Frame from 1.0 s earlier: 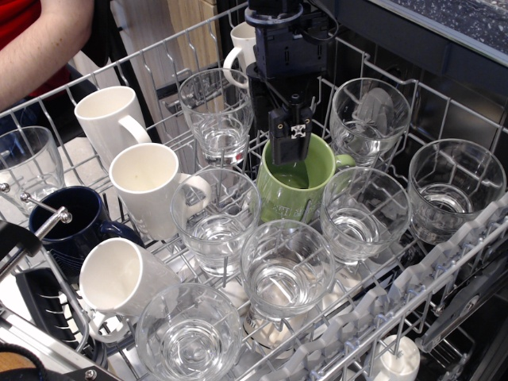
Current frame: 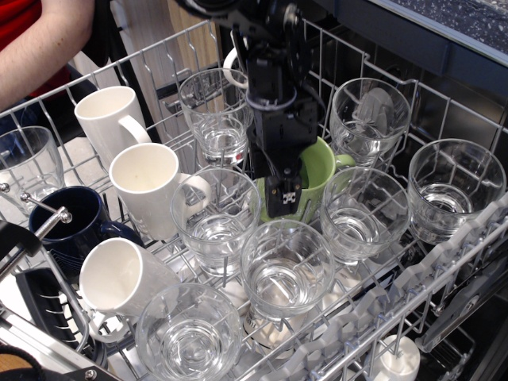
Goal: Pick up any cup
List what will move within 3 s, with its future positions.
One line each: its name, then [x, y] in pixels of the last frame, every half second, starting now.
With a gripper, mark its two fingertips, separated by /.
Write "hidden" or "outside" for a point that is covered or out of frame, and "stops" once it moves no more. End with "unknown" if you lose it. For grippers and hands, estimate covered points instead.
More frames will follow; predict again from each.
clear drinking glass: [287, 272] [287, 272] [287, 272] [287, 272] [294, 259] [302, 256] [309, 253]
black robot gripper: [281, 216]/[269, 187] [288, 241]/[276, 210] [294, 251]/[282, 222] [290, 251]/[283, 236] [287, 237]/[283, 228] [291, 226]/[287, 217] [295, 216]/[291, 207]

